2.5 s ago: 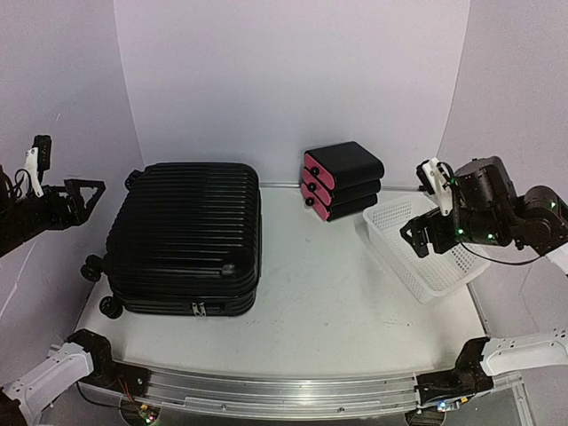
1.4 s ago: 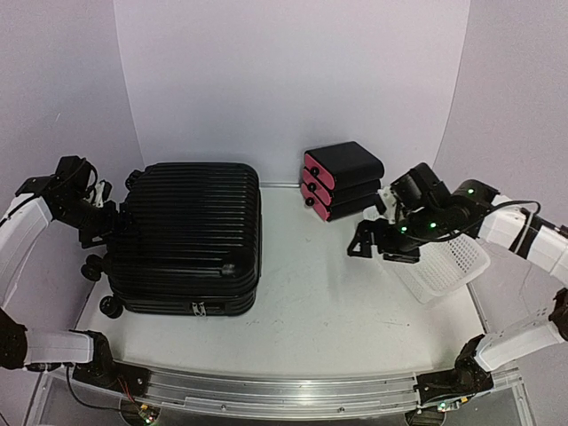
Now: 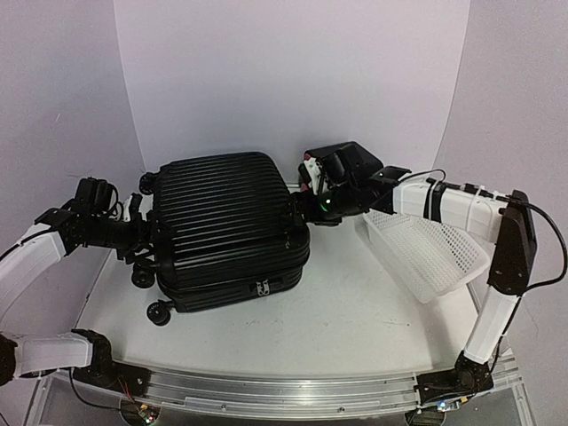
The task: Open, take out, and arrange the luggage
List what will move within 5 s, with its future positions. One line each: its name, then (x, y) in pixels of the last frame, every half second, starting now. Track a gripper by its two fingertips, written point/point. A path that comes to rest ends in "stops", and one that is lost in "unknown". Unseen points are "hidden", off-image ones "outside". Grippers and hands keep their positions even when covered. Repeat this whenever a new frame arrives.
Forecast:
black ribbed suitcase: (227, 232) (228, 231) (228, 230) (227, 228) (221, 224) (221, 222) (222, 222) (224, 221) (226, 218) (231, 215) (235, 211)
robot's left gripper: (156, 251)/(176, 234) (150, 260)/(175, 248) (164, 265)/(184, 251) (184, 279)/(204, 269) (194, 284)/(218, 276) (200, 280)/(216, 277) (202, 277)/(219, 273) (205, 275)/(221, 270) (213, 271)/(230, 265) (231, 263)/(248, 255) (230, 257)/(247, 249)
robot's right gripper: (280, 219)/(304, 220) (312, 224)/(343, 214) (294, 250)/(321, 251) (284, 236)/(310, 238) (305, 248)/(330, 243) (284, 252)/(299, 247) (284, 249)/(293, 247) (286, 244)/(287, 244) (289, 245)/(289, 245) (243, 276)/(243, 276) (224, 267)/(224, 267)

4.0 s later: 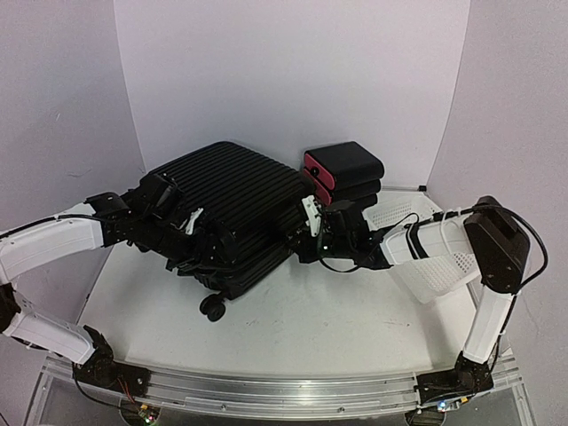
black ribbed suitcase: (226, 218) (231, 215) (235, 211) (233, 214) (226, 221) (222, 226) (221, 226) (225, 225) (230, 223) (224, 229) (227, 230)
robot's left gripper: (214, 271)/(231, 264) (232, 263)/(248, 255) (230, 257)/(246, 248) (223, 265)/(239, 256) (200, 276)/(217, 269) (163, 268)/(193, 259) (144, 236)/(174, 218) (160, 227)/(186, 212) (160, 211)/(187, 201) (159, 207)/(190, 201) (154, 243)/(180, 240)
robot's right gripper: (288, 245)/(288, 245) (241, 276)/(241, 276) (223, 266)/(223, 266) (270, 295)/(301, 279) (319, 228)/(349, 225) (286, 202)/(310, 211) (281, 189)/(302, 201) (284, 186)/(299, 197) (282, 199)/(300, 208) (278, 251)/(308, 248) (285, 311)/(308, 299)

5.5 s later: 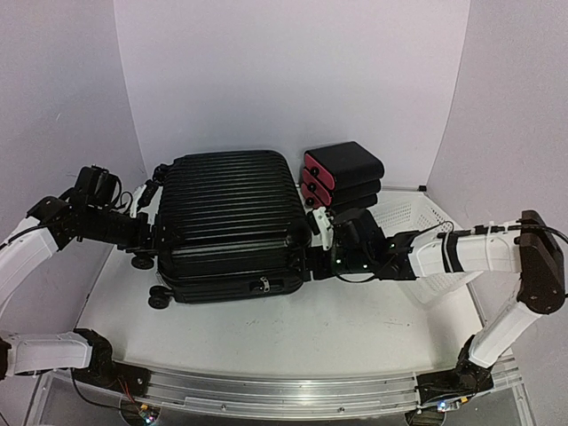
black ribbed suitcase: (229, 227) (230, 227) (230, 227) (231, 227) (231, 227) (233, 228) (234, 228) (230, 229) (224, 231) (220, 231) (217, 230)
robot's left gripper: (160, 243)/(184, 240) (162, 244)/(185, 240) (161, 245)/(184, 239) (158, 246)/(180, 240) (141, 248)/(172, 248) (149, 253)/(171, 256) (147, 260)/(164, 261) (142, 258)/(159, 258) (125, 256)/(144, 254) (121, 255)/(139, 253) (117, 255)/(139, 253)
robot's right gripper: (287, 265)/(311, 262) (259, 301)/(275, 289) (259, 289)/(271, 282) (266, 280)/(266, 280) (266, 281)/(266, 281) (265, 282)/(265, 282) (266, 281)/(266, 281) (270, 280)/(270, 280) (291, 283)/(291, 283) (306, 271)/(306, 271) (305, 254)/(305, 254)

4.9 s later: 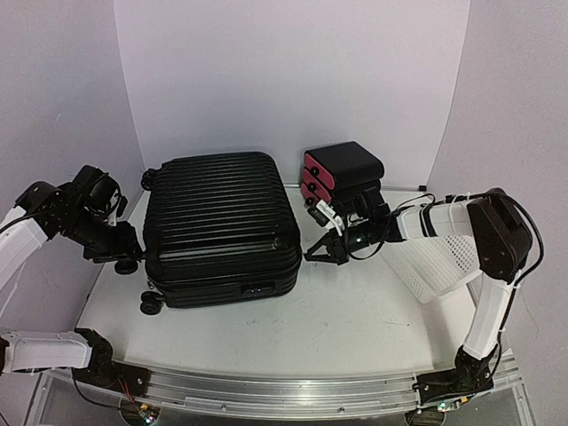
black ribbed suitcase: (217, 230) (215, 229) (207, 231) (205, 232) (208, 237) (209, 237) (209, 237) (209, 235) (209, 231) (209, 232) (201, 233)
robot's left gripper: (120, 255)/(138, 253) (99, 211)/(137, 205) (141, 193)/(171, 184) (164, 179)/(187, 173) (192, 175)/(223, 184) (186, 222)/(223, 249) (211, 240)/(247, 278) (197, 251)/(234, 283) (168, 262)/(208, 285) (189, 228)/(234, 252) (199, 238)/(240, 263)
robot's right gripper: (307, 256)/(307, 256) (298, 257)/(298, 257) (288, 261)/(288, 261) (254, 295)/(254, 295) (248, 304)/(248, 304) (250, 301)/(250, 301) (250, 300)/(250, 300) (252, 298)/(252, 298) (270, 278)/(270, 278) (262, 282)/(262, 282) (246, 286)/(246, 286)

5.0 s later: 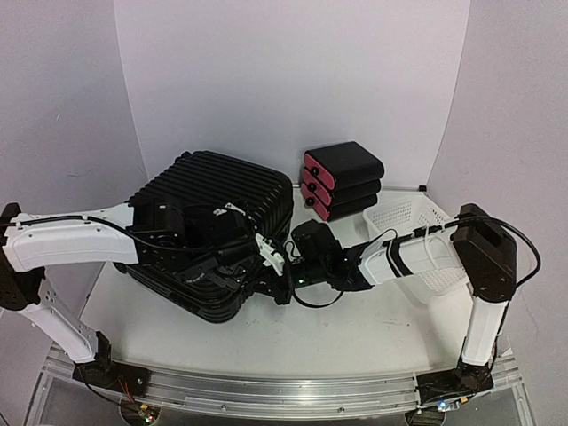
black ribbed suitcase: (201, 233) (197, 233) (194, 231) (193, 233) (192, 239) (187, 252) (193, 259) (204, 262) (216, 266) stops
robot's left gripper: (199, 240)/(239, 265) (185, 245)/(226, 264) (175, 248)/(217, 261) (168, 244)/(211, 259) (153, 171)/(185, 164) (191, 151)/(215, 145) (215, 174)/(239, 175) (224, 176)/(245, 178) (246, 176)/(266, 183) (165, 192)/(198, 187) (123, 259)/(155, 238)
robot's right gripper: (246, 287)/(246, 287) (248, 283)/(248, 283) (279, 234)/(279, 234) (289, 211)/(289, 211) (289, 235)/(289, 235) (260, 282)/(260, 282) (269, 291)/(269, 291) (314, 270)/(314, 270) (301, 231)/(301, 231) stops

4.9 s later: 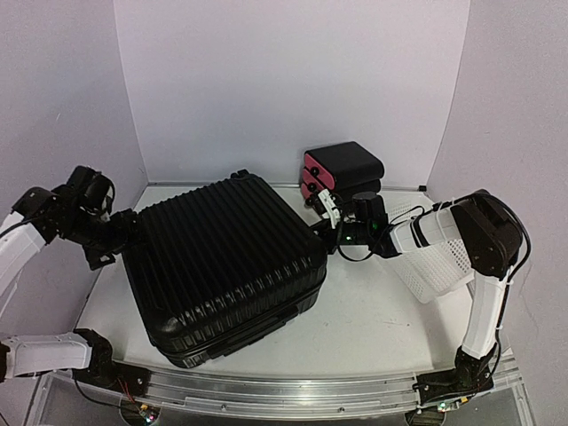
black ribbed suitcase: (218, 268) (226, 258) (210, 242) (209, 244) (209, 243) (210, 240) (211, 236) (214, 227) stops
robot's left gripper: (114, 258)/(148, 239) (135, 236)/(168, 220) (170, 170)/(200, 166) (187, 183)/(221, 192) (211, 245)/(244, 283) (189, 251)/(227, 281) (174, 254)/(211, 280) (155, 245)/(194, 274) (230, 159)/(265, 168) (298, 163)/(323, 178) (290, 188)/(308, 205)
robot's right gripper: (301, 234)/(301, 234) (302, 239)/(302, 239) (271, 273)/(271, 273) (263, 284)/(263, 284) (262, 285)/(262, 285) (270, 283)/(270, 283) (298, 247)/(298, 247) (296, 241)/(296, 241) (262, 268)/(262, 268) (258, 270)/(258, 270) (267, 267)/(267, 267)

